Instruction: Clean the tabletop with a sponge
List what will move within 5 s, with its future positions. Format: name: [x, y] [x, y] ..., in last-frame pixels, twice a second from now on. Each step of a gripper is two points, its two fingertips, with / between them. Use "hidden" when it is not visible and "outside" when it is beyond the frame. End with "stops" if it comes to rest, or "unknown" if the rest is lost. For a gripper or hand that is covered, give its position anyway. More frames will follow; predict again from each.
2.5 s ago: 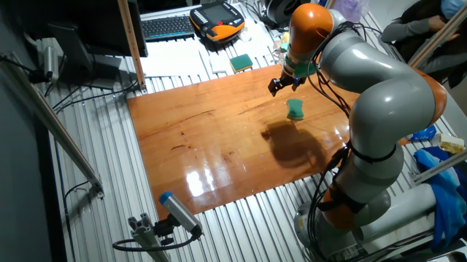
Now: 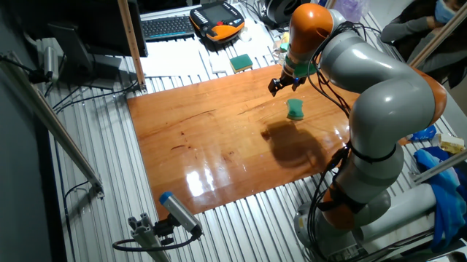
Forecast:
gripper: [273, 94]/[291, 89] [273, 94]/[291, 89] [273, 94]/[291, 89] [273, 94]/[291, 89] [276, 95]/[287, 91] [280, 94]/[283, 93] stops

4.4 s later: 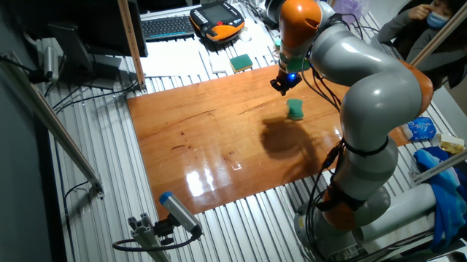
gripper: [282, 94]/[282, 94] [282, 94]/[282, 93] [284, 96]/[291, 94] [290, 96]/[300, 94] [295, 96]/[305, 95] [293, 100]/[303, 99] [291, 100]/[305, 98] [291, 101]/[305, 98] [290, 102]/[304, 100] [290, 106]/[303, 105] [288, 107]/[302, 106]

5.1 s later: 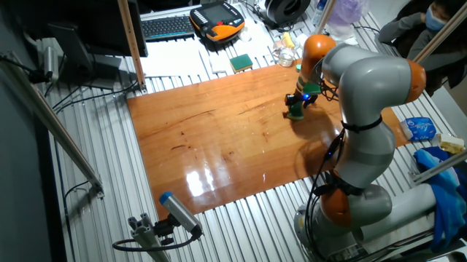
green sponge: [295, 109] [295, 109] [296, 110] [295, 110] [295, 109] [295, 108] [294, 106] [292, 106] [289, 107] [285, 108] [281, 110]
gripper: [288, 107]/[301, 106] [287, 108]/[301, 107] [288, 109]/[299, 108] [287, 109]/[297, 108] [287, 109]/[296, 108] [287, 107]/[297, 106] [287, 106]/[297, 105] [285, 105]/[294, 105] [281, 106]/[291, 106] [278, 106]/[287, 106] [274, 109]/[284, 109]

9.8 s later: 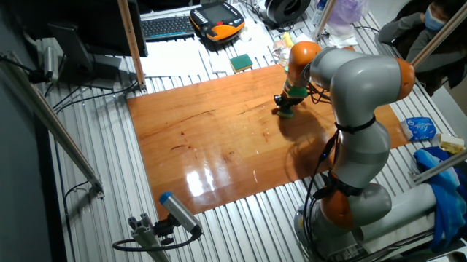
green sponge: [285, 108] [288, 106] [291, 105] [295, 104] [297, 103] [295, 104] [290, 106] [286, 108] [282, 113] [279, 119] [285, 121]
gripper: [279, 107]/[285, 107] [282, 104]/[288, 104] [284, 104]/[290, 104] [288, 103]/[294, 103] [292, 101]/[298, 101] [290, 103]/[293, 103] [286, 104]/[288, 104] [280, 108]/[283, 108] [277, 112]/[280, 112] [276, 117]/[278, 117] [280, 120]/[282, 119]

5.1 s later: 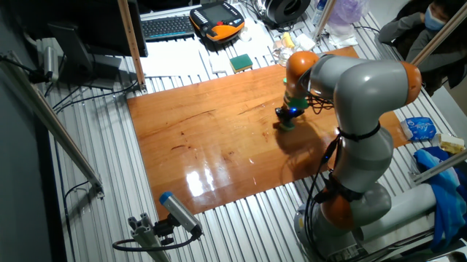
green sponge: [286, 122] [292, 119] [294, 111] [292, 107] [284, 106] [278, 111] [278, 117] [282, 118] [290, 112] [296, 107] [291, 108]
gripper: [283, 120]/[285, 119] [289, 116]/[292, 116] [291, 108]/[293, 108] [286, 104]/[289, 104] [278, 105]/[281, 105] [274, 110]/[276, 110] [276, 115]/[278, 115] [281, 115]/[283, 115] [288, 108]/[290, 108] [292, 104]/[295, 104] [286, 107]/[289, 106]

